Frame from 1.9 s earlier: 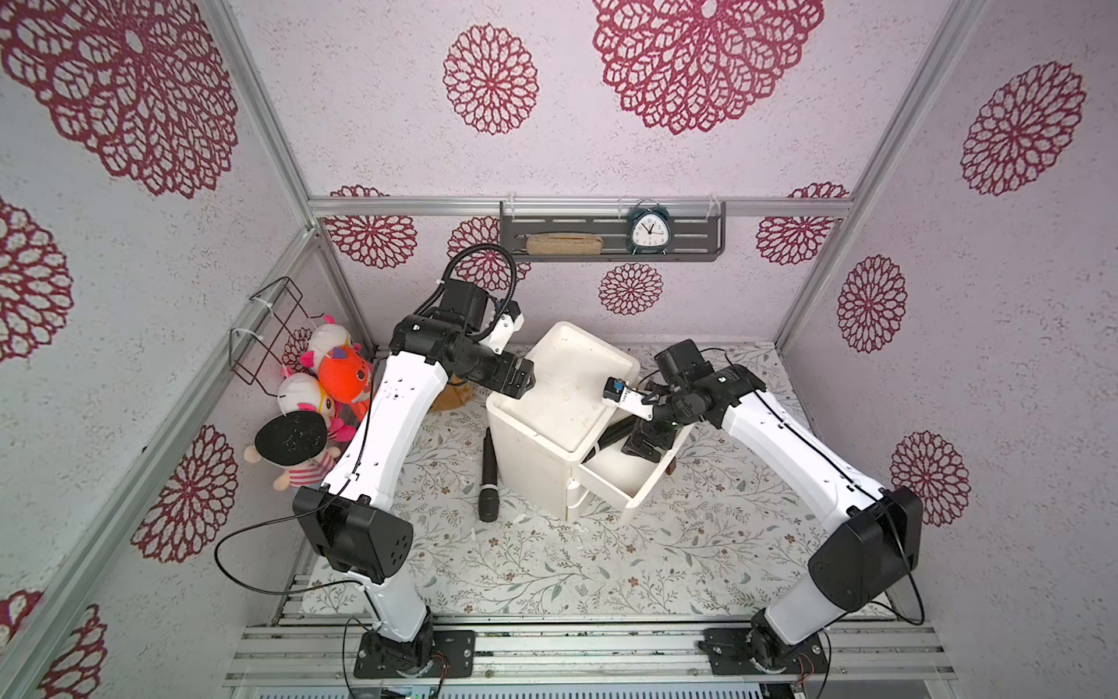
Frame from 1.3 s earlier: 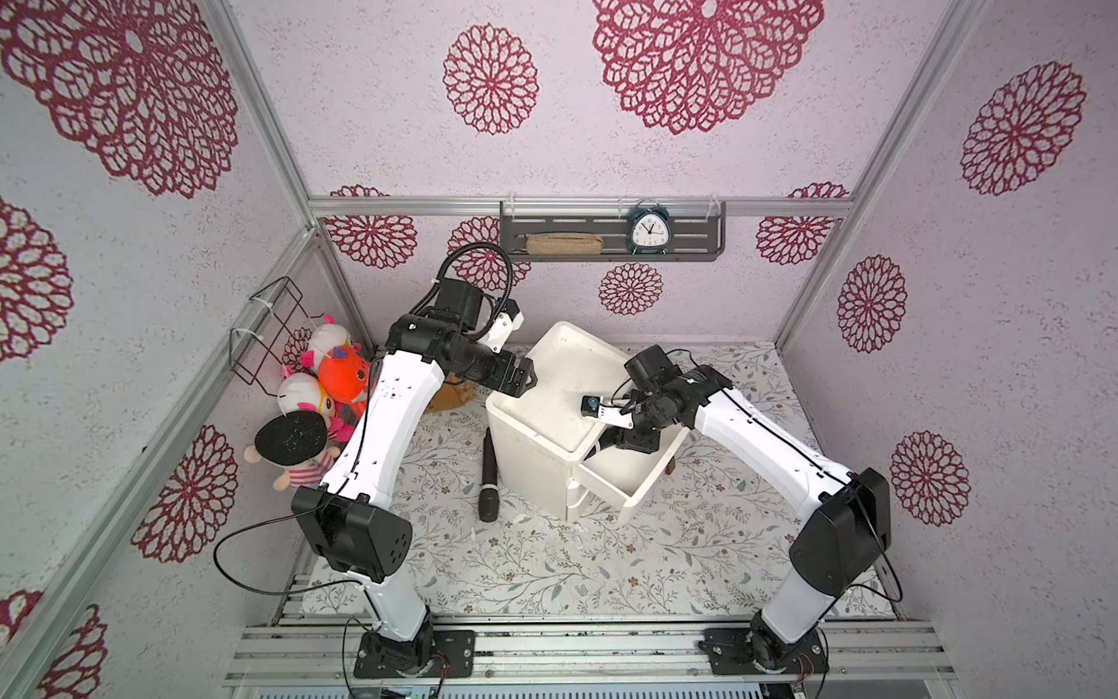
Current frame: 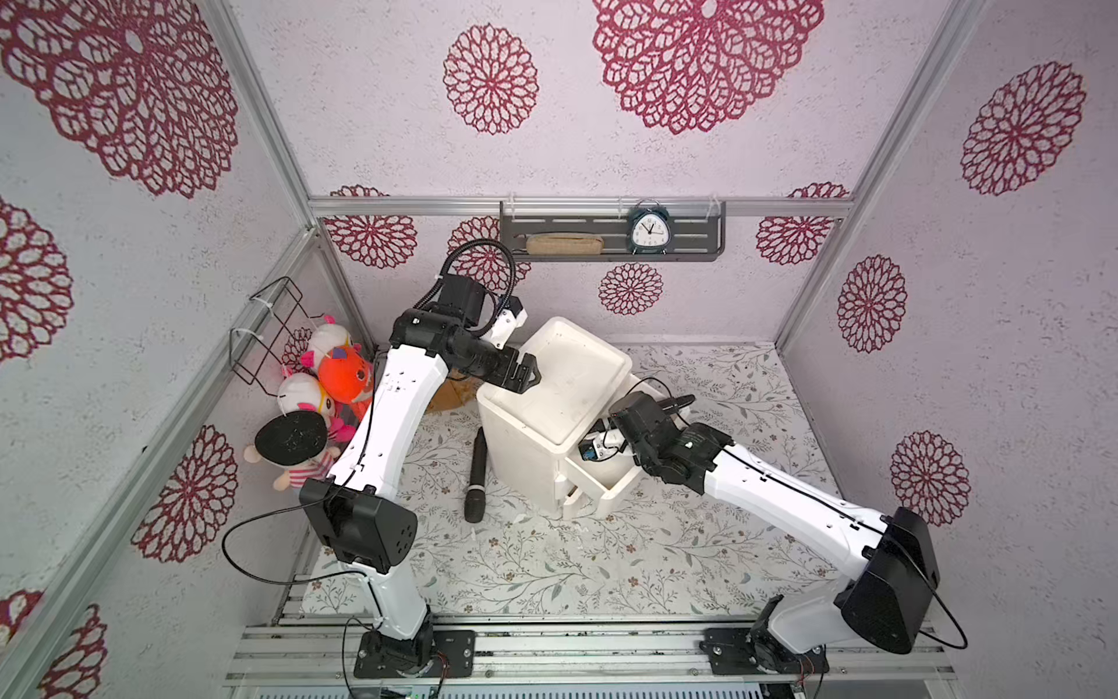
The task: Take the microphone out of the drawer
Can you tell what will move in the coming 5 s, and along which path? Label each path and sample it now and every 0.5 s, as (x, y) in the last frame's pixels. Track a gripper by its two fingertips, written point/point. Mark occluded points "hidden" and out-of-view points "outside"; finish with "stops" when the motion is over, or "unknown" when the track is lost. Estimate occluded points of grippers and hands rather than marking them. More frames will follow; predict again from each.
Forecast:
black microphone: (650, 412) (662, 407) (682, 401) (727, 419) (729, 475) (729, 481) stops
black microphone: (477, 477) (459, 477) (442, 475) (426, 471) (417, 468) stops
robot's right gripper: (641, 425)/(636, 410) (661, 420)/(656, 405) (695, 412)/(701, 395) (727, 427)/(742, 420) (719, 471)/(734, 470) (724, 485)/(739, 485) (720, 486)/(741, 487) (712, 477)/(756, 478) (718, 453)/(765, 454) (681, 447)/(724, 443) (654, 426)/(696, 423)

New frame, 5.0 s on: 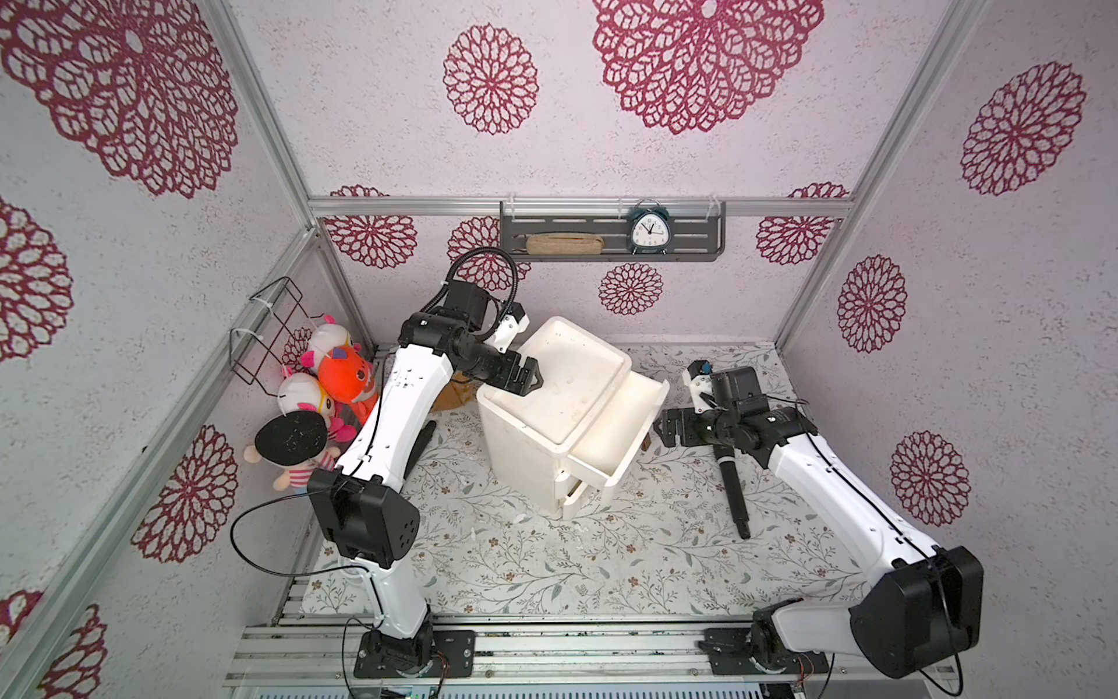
white plastic drawer: (608, 428) (585, 418) (571, 412) stops
robot's right gripper: (654, 426)/(696, 423) (612, 413)/(651, 410) (608, 420)/(646, 416) (607, 438)/(643, 434) (608, 447)/(635, 444) (609, 442)/(627, 442) (604, 443)/(615, 443) (599, 444)/(606, 444) stops

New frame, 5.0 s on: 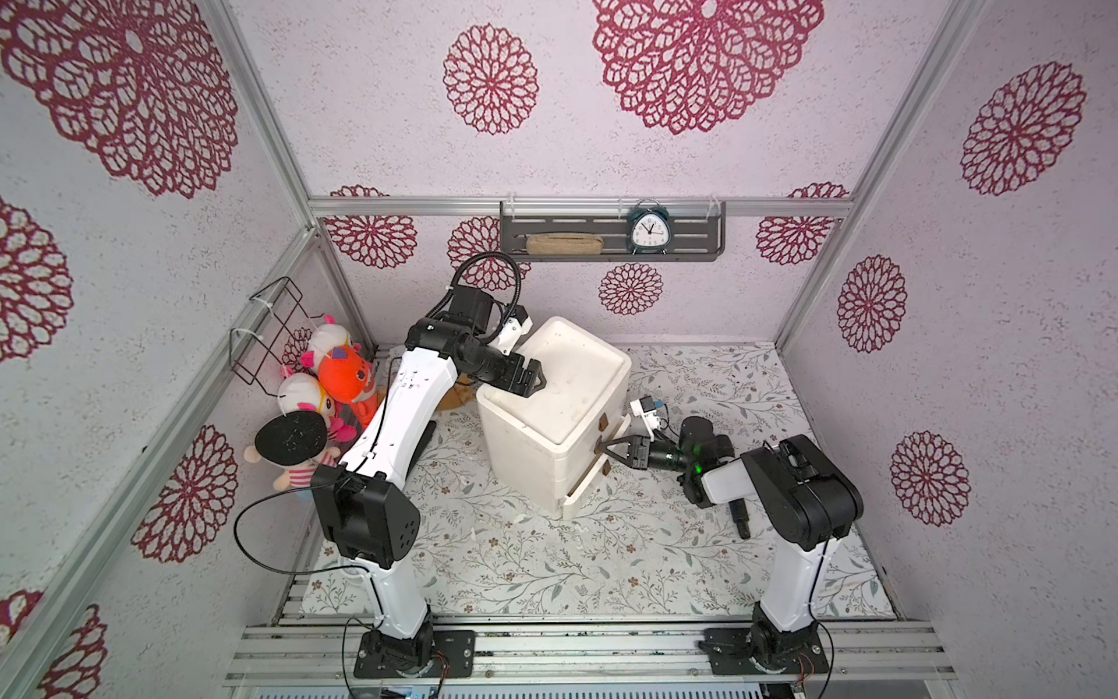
red glitter microphone: hidden hidden hidden (606, 443) (622, 449) (639, 456) (652, 462) stops
white drawer cabinet: (554, 416) (554, 416) (554, 416) (558, 417) (567, 420) (576, 424) stops
white plastic drawer: (568, 411) (568, 411) (568, 411) (571, 412) (580, 415) (588, 418) stops
white plastic drawer: (573, 442) (573, 442) (579, 444) (596, 448) (615, 452) (634, 458) (648, 465) stops
robot's left gripper: (509, 376)/(545, 385) (509, 376)/(545, 384) (509, 376)/(545, 385) (508, 376)/(545, 384) (507, 375)/(544, 384) (507, 375)/(544, 383) (506, 376)/(543, 384) (505, 375)/(543, 384) (505, 374)/(543, 383) (509, 352)/(550, 366) (527, 355)/(568, 375)
robot's right gripper: (599, 447)/(599, 447) (602, 449)/(603, 449) (610, 450)/(610, 450) (627, 457)/(628, 457) (647, 463)/(648, 463) (683, 477)/(684, 477) (702, 480)/(703, 481) (707, 483)/(726, 488) (688, 454)/(737, 461) (679, 443)/(727, 448) (673, 441)/(719, 446)

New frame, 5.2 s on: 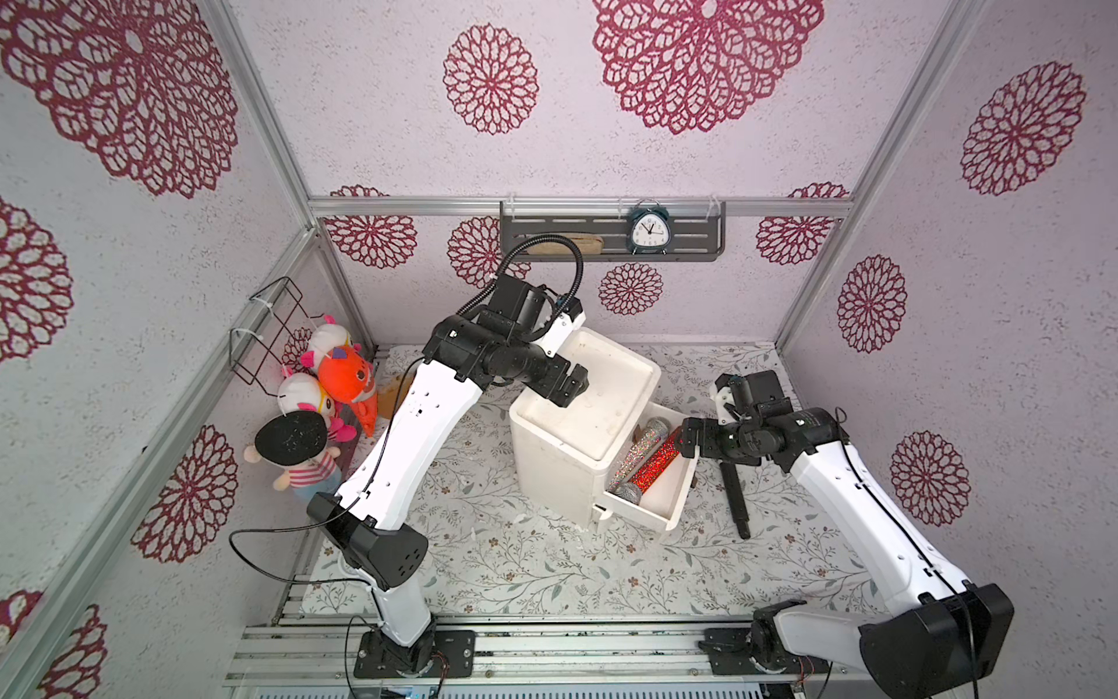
robot's left gripper: (546, 364)/(586, 387) (587, 382)/(625, 411) (573, 378)/(613, 407) (515, 361)/(559, 382) (494, 352)/(539, 366) (503, 345)/(547, 358) (514, 369)/(554, 381) (514, 380)/(554, 392) (514, 380)/(553, 392) (527, 387)/(541, 391) (525, 384)/(531, 386)
robot's right gripper: (677, 442)/(722, 448) (711, 432)/(750, 455) (681, 422)/(711, 456) (647, 416)/(682, 451) (645, 437)/(678, 469) (647, 452)/(664, 470) (644, 458)/(659, 474) (644, 460)/(657, 474) (644, 460)/(657, 473) (644, 458)/(657, 471) (639, 449)/(652, 462)

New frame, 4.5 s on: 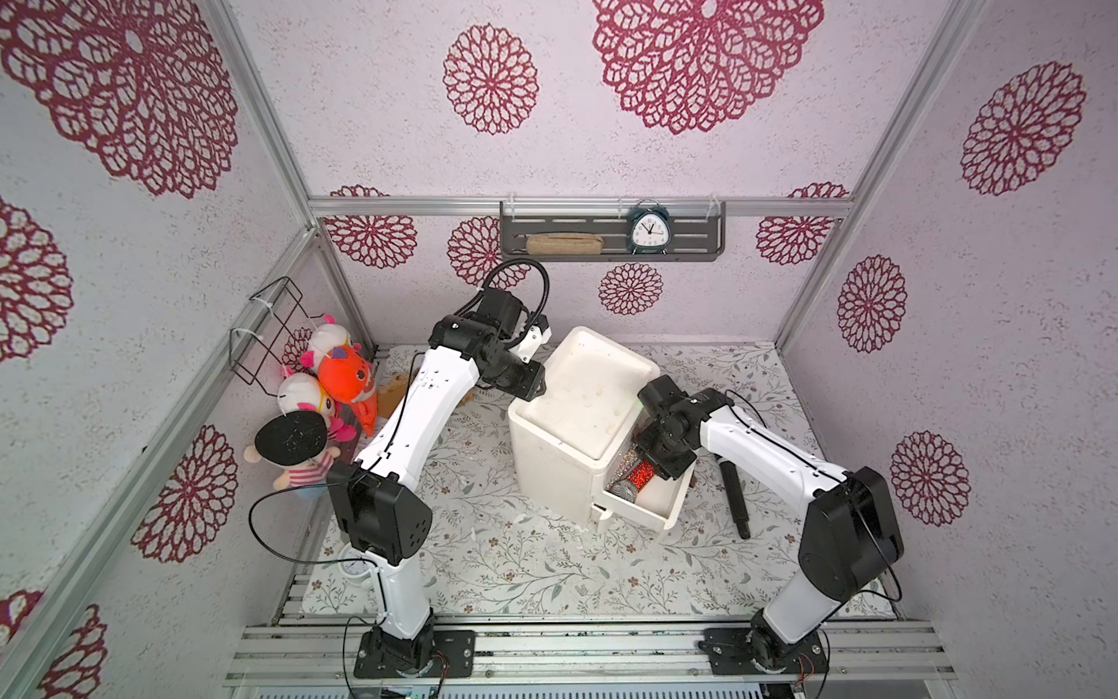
red glitter microphone: (650, 463) (650, 449) (650, 434) (693, 427) (746, 422) (766, 439) (775, 452) (777, 459) (769, 467) stops
robot's right gripper: (644, 458)/(657, 471) (639, 449)/(652, 462) (645, 421)/(659, 434) (687, 392)/(702, 405) (742, 411)/(758, 423) (762, 435)/(780, 443) (770, 448)/(789, 450) (771, 453)/(789, 454) (762, 464)/(779, 463) (754, 475)/(771, 474) (754, 473)/(771, 471)

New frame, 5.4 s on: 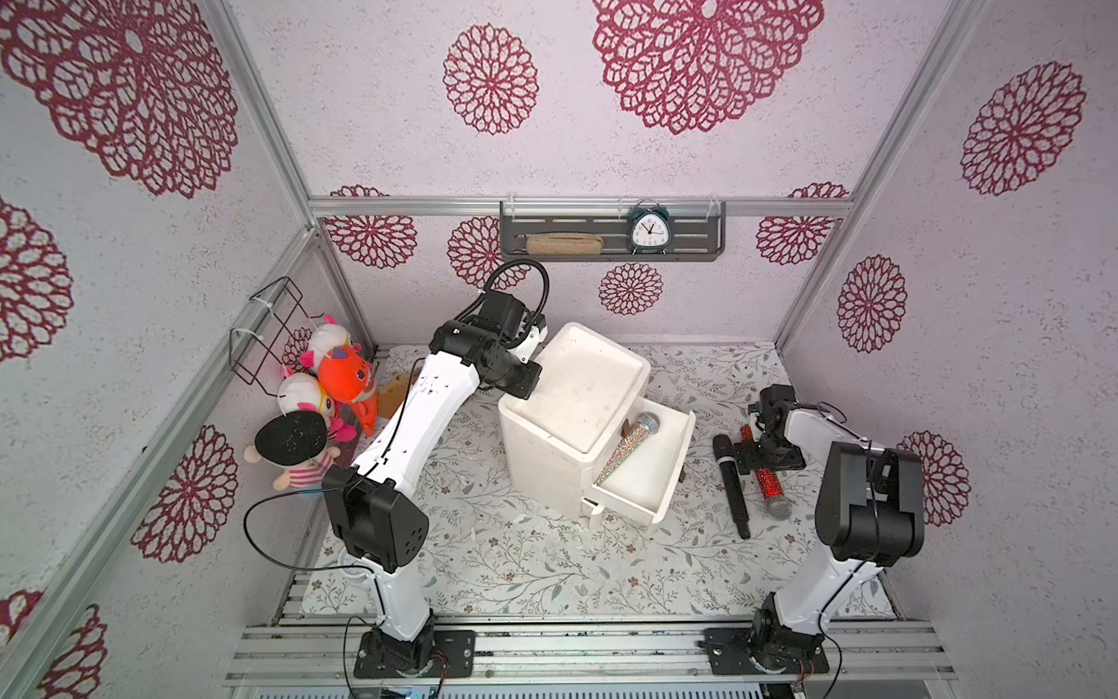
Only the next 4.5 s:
robot's right gripper: (743, 470)/(782, 467) (744, 461)/(783, 457) (745, 426)/(792, 431) (717, 413)/(754, 429) (705, 402)/(737, 423) (653, 390)/(689, 413) (638, 410)/(675, 440) (633, 422)/(663, 452) (630, 429)/(649, 452) (628, 434)/(643, 452)

